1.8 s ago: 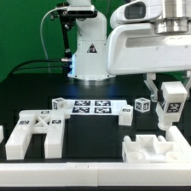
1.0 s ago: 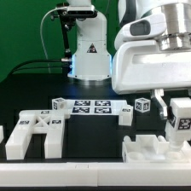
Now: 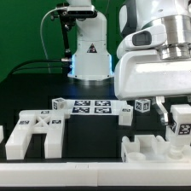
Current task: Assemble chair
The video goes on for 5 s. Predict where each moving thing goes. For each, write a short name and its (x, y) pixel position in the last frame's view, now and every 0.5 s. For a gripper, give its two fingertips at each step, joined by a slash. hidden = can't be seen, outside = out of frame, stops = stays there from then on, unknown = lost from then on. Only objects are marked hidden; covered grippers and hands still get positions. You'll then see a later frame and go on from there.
white chair leg: (180, 130) (178, 133) (178, 134) (177, 135) (173, 134) (173, 134) (178, 134) (177, 135) stops
gripper: (172, 124)/(188, 122) (171, 127)/(187, 126) (171, 132)/(187, 131) (169, 133)/(185, 131) (160, 132)/outside (160, 132)/outside (170, 131)/(188, 130) (170, 129)/(185, 132) (165, 128)/outside (157, 130)/outside (158, 132)/outside

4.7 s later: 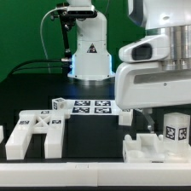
white chair leg: (176, 135) (177, 136) (178, 138) (177, 138) (178, 138) (178, 138) (177, 139) stops
gripper: (158, 132)/outside (165, 131)/(189, 129) (167, 133)/outside (175, 131)/(186, 138) (166, 131)/outside (160, 132)/outside (159, 129)/outside (167, 130)/(184, 128) (171, 128)/(188, 130) (174, 126)/(189, 132) (161, 127)/outside

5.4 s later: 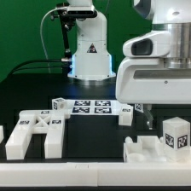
gripper: (158, 129)/outside (167, 129)/(189, 127) (171, 128)/(189, 130) (174, 128)/(187, 133) (159, 128)/outside (156, 132)/outside (165, 132)/(187, 131) (169, 130)/(187, 133) (176, 129)/(187, 135) (169, 127)/outside (163, 130)/outside

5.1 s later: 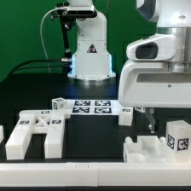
white chair leg: (178, 142) (178, 142) (177, 142) (176, 142) (174, 142) (172, 143) (171, 142) stops
white chair seat: (155, 153) (155, 153) (155, 152) (153, 152) (151, 150) (150, 149) (149, 150) stops
gripper: (161, 132)/outside (165, 133)/outside (172, 131)/(189, 134) (175, 130)/(185, 136) (178, 129)/(183, 136) (177, 130)/(176, 137) (177, 129)/(177, 138) (178, 105)/(184, 118) (177, 108)/(184, 122) (159, 97)/(182, 107) (149, 101)/(183, 107)

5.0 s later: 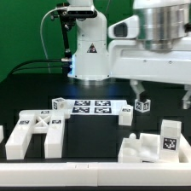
white chair leg: (126, 114) (126, 114) (126, 114) (126, 114) (126, 114) (126, 114) (126, 114) (126, 110) (125, 106) (128, 95) (132, 92)
gripper: (149, 101)/(183, 107) (124, 109)/(160, 107) (115, 109)/(148, 108) (110, 110)/(141, 109) (108, 109)/(137, 111) (116, 113)/(144, 113) (116, 112)/(144, 113) (113, 115)/(139, 117) (119, 114)/(131, 115) (123, 89)/(137, 88) (124, 93)/(139, 92)

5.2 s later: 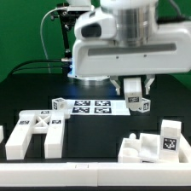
white chair leg: (170, 142) (170, 142) (170, 142) (170, 142) (171, 138) (171, 136) (170, 134) (170, 133) (169, 132) stops
white chair seat: (149, 151) (149, 151) (149, 151) (149, 151) (149, 150) (148, 150) (147, 149) (146, 149) stops
white chair leg: (133, 94) (131, 109) (128, 120) (125, 123) (130, 127) (133, 129) (134, 130) (134, 131) (135, 131) (136, 132) (132, 132)
gripper: (126, 93)/(141, 92) (128, 95)/(145, 94) (116, 118)/(133, 118) (116, 119)/(133, 119) (119, 123)/(136, 124) (124, 124)/(141, 124) (129, 123)/(146, 123) (126, 124)/(143, 125) (127, 128)/(143, 129) (127, 129)/(144, 129) (116, 125)/(154, 126)

